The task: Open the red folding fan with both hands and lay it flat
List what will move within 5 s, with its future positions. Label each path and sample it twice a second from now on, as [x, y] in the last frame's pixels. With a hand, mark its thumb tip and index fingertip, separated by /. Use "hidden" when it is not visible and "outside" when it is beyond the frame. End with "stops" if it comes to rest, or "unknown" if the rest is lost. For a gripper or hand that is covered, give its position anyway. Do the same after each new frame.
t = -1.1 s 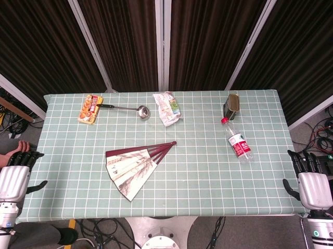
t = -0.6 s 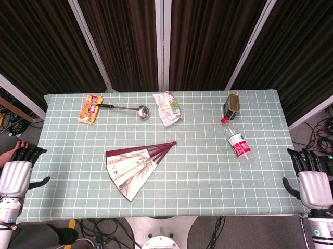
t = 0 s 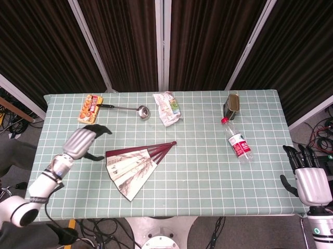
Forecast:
red folding paper fan: [134, 167] [134, 167] [134, 167] [134, 167] [135, 170] [131, 168] [128, 153] [137, 153] [144, 154] [147, 146] [152, 133]
left robot hand: [104, 158]/[111, 133] [133, 155]/[140, 138] [139, 154]/[145, 140] [143, 156]/[149, 143] [143, 156]/[147, 146] [139, 152]/[138, 146] [134, 143]/[131, 138] [143, 145]/[140, 140] [147, 146]/[145, 141] [137, 142]/[134, 137] [126, 138]/[125, 133]
right robot hand: [281, 175]/[284, 146] [280, 175]/[281, 145] [280, 174]/[282, 144] [282, 174]/[284, 144] [283, 174]/[285, 145] [270, 175]/[270, 146] [223, 179]/[216, 154] [179, 173]/[172, 155] [159, 161]/[160, 147] [167, 142]/[169, 133] [187, 128]/[184, 119]

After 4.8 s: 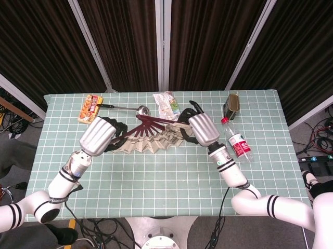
red folding paper fan: [151, 136] [153, 130] [157, 129] [160, 137] [158, 145] [158, 152] [158, 151] [157, 150] [159, 149] [158, 151] [158, 153]
left robot hand: [126, 139]/[124, 134] [125, 138]/[127, 132] [126, 144]/[131, 137] [129, 158]/[135, 150] [131, 168]/[137, 154] [134, 173]/[145, 148] [132, 172]/[147, 142] [133, 168]/[145, 137] [137, 165]/[143, 132] [130, 163]/[138, 127] [91, 157]/[91, 122]
right robot hand: [182, 129]/[179, 120] [196, 127]/[192, 117] [206, 132]/[202, 120] [209, 147]/[203, 132] [210, 159]/[202, 137] [218, 166]/[206, 135] [232, 163]/[221, 131] [243, 160]/[236, 126] [254, 157]/[250, 121] [265, 154]/[263, 117] [273, 161]/[274, 126]

